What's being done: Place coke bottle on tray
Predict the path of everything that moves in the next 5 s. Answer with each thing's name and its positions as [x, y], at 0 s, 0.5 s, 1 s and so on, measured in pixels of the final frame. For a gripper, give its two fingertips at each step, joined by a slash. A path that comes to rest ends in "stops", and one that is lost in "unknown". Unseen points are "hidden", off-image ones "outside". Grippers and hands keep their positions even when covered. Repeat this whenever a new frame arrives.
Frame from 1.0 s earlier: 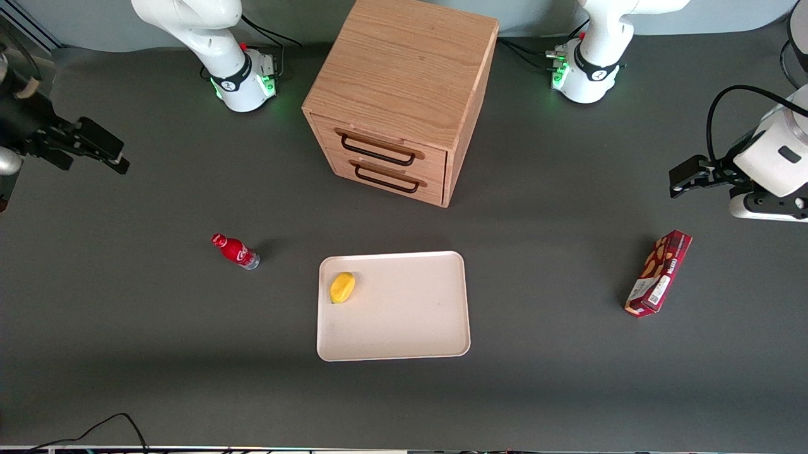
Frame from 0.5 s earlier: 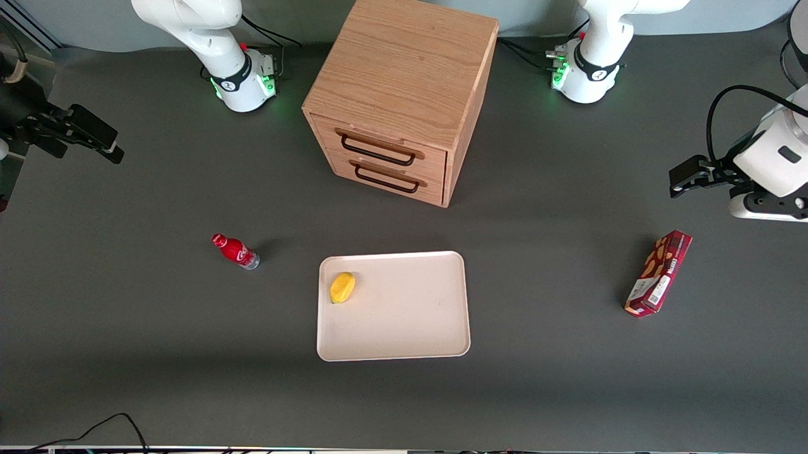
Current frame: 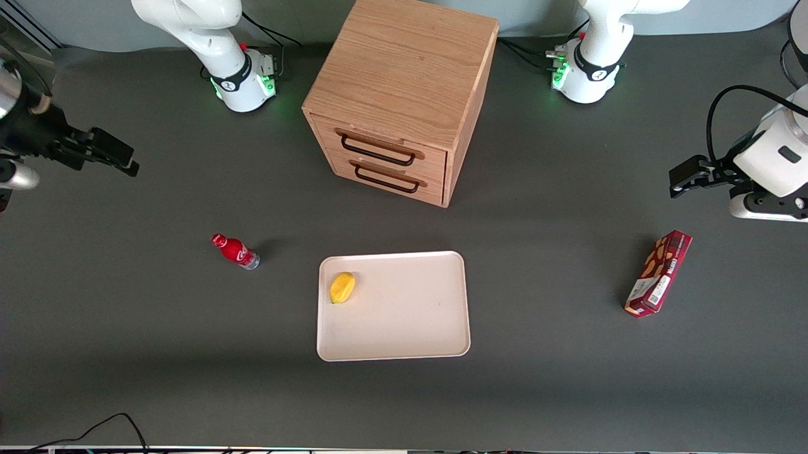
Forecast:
red coke bottle: [237, 252] [237, 252] [238, 253] [239, 253] [239, 255] [245, 266] [289, 286] [313, 306] [323, 326] [328, 337] [327, 341]
left gripper: [135, 175]/[138, 165] [193, 241]/[194, 230] [206, 242]/[208, 231] [220, 243]/[222, 233] [230, 244]/[232, 234] [236, 250]/[239, 238] [284, 271]/[289, 261] [312, 293]/[317, 283] [326, 314]/[329, 304] [333, 326]/[336, 315] [314, 321]/[319, 308]

